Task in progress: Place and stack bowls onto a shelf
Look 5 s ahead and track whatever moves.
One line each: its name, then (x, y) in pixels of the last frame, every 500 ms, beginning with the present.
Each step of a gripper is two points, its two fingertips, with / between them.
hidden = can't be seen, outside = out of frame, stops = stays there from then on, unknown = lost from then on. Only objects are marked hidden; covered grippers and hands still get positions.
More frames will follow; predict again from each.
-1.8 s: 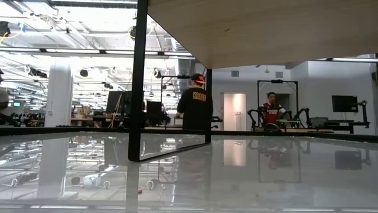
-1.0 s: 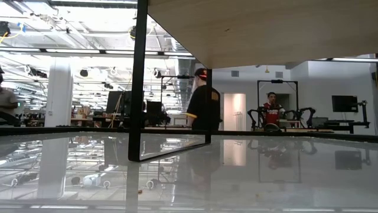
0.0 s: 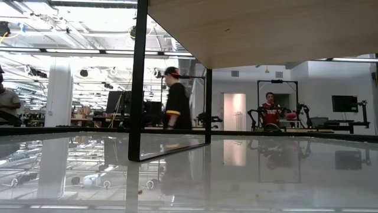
robot's left gripper: outside outside outside outside outside outside outside outside outside outside (152, 18)/outside

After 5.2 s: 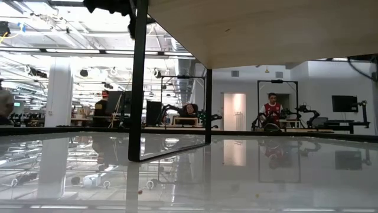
robot's left gripper: (158, 20)/outside outside outside (105, 6)/outside (105, 19)/outside outside (99, 27)/(81, 1) (98, 49)/(81, 28) (91, 46)/(66, 24) (96, 50)/(75, 31) (106, 64)/(101, 51)
robot's right gripper: outside outside outside outside outside outside (303, 22)/(302, 24) (292, 64)/(292, 65) (292, 65)/(292, 66) (292, 66)/(291, 67) (290, 68)/(290, 69)

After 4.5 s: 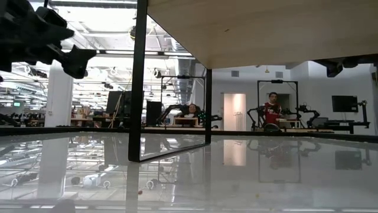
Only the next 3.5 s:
robot's left gripper: (96, 50)/(75, 31) (106, 64)/(101, 51) (106, 68)/(103, 53) stops

